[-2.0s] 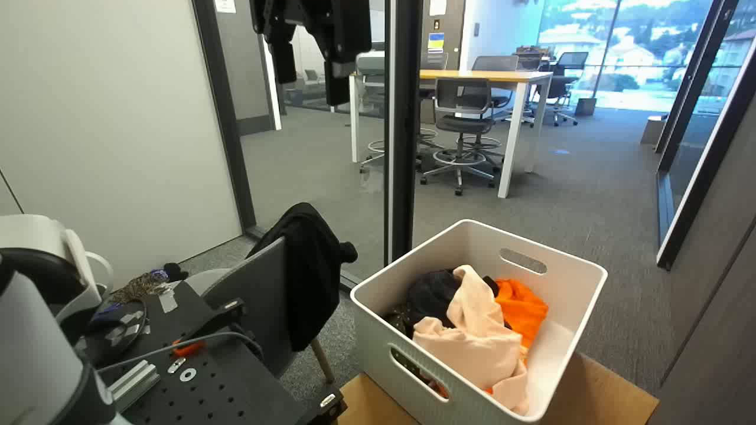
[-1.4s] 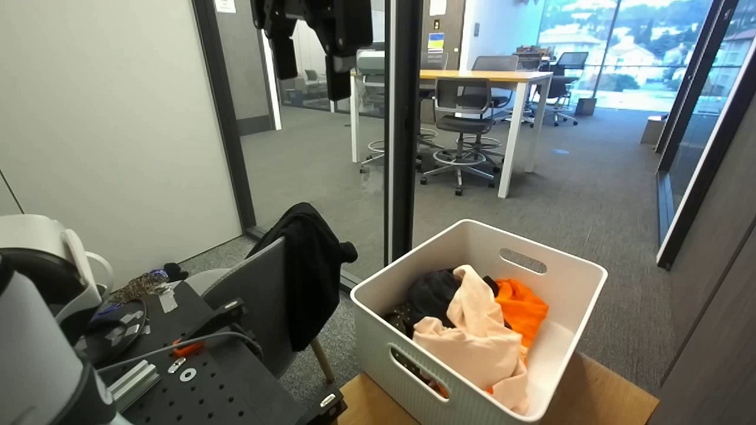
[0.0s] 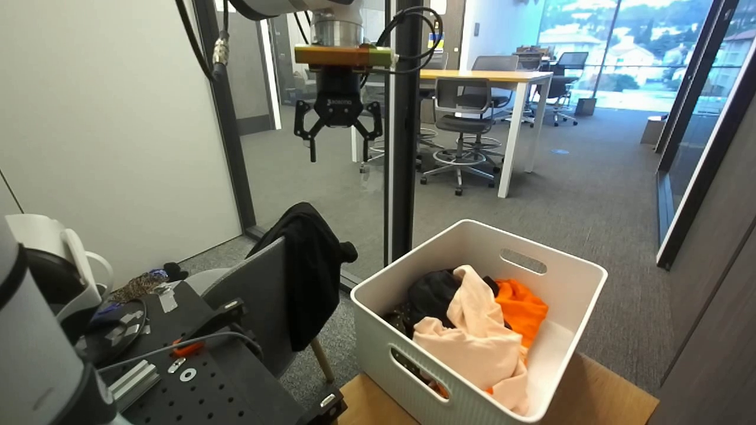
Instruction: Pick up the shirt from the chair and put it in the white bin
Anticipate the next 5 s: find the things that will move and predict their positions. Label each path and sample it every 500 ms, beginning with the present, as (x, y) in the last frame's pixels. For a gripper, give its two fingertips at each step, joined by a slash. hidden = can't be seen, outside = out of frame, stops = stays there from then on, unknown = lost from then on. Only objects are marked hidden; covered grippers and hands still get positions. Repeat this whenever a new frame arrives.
black shirt: (310, 269) (310, 269) (310, 269) (310, 269) (310, 269) (310, 269) (310, 269) (310, 269) (310, 269) (321, 273) (332, 276)
gripper: (365, 161)/(317, 162) (326, 174)/(286, 179) (286, 191)/(252, 200) (251, 209)/(226, 221) (238, 228)/(224, 244) (214, 229)/(205, 244) (224, 236)/(215, 250) (250, 239)/(241, 253) (295, 252)/(286, 268) (309, 255)/(300, 272) (318, 258)/(310, 274)

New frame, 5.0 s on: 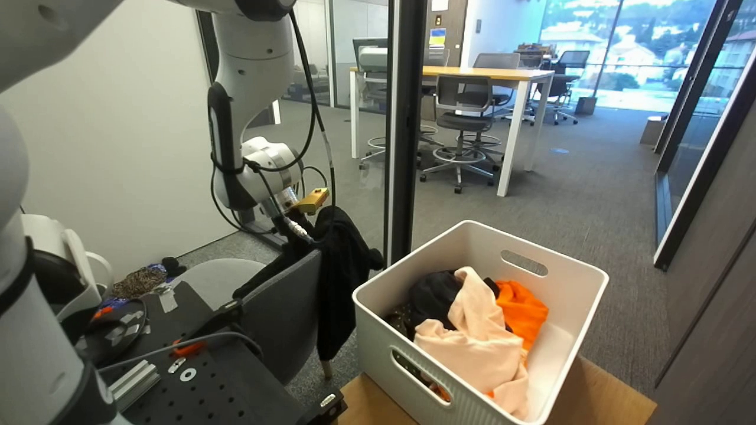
black shirt: (332, 276) (321, 273) (310, 268) (310, 268) (310, 268) (310, 268) (310, 266) (311, 264) (312, 261) (363, 213) (446, 174)
gripper: (318, 258)/(310, 274) (307, 255)/(298, 271) (290, 251)/(280, 265) (290, 251)/(281, 263) (287, 254)/(283, 258) (286, 254)/(283, 257) (289, 252)/(286, 255) (296, 246)/(293, 248) (315, 213)/(312, 215) (372, 167)/(368, 169) (453, 119)/(446, 123)

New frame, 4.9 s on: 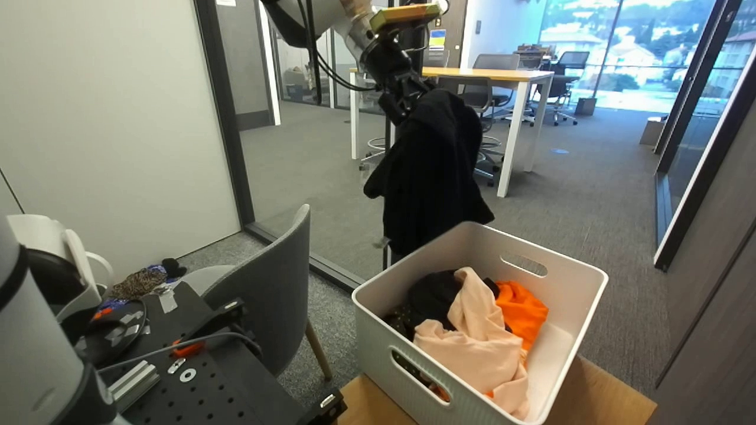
black shirt: (430, 175) (549, 171) (543, 242) (536, 281) (539, 298) (539, 310) stops
gripper: (441, 125)/(435, 129) (563, 93)/(550, 99) (524, 176)/(509, 179) (514, 215)/(501, 217) (513, 242)/(502, 241) (498, 264)/(487, 262) (494, 269)/(485, 266) (501, 256)/(470, 247) (497, 198)/(450, 189) (450, 141)/(398, 137) (414, 89)/(356, 92)

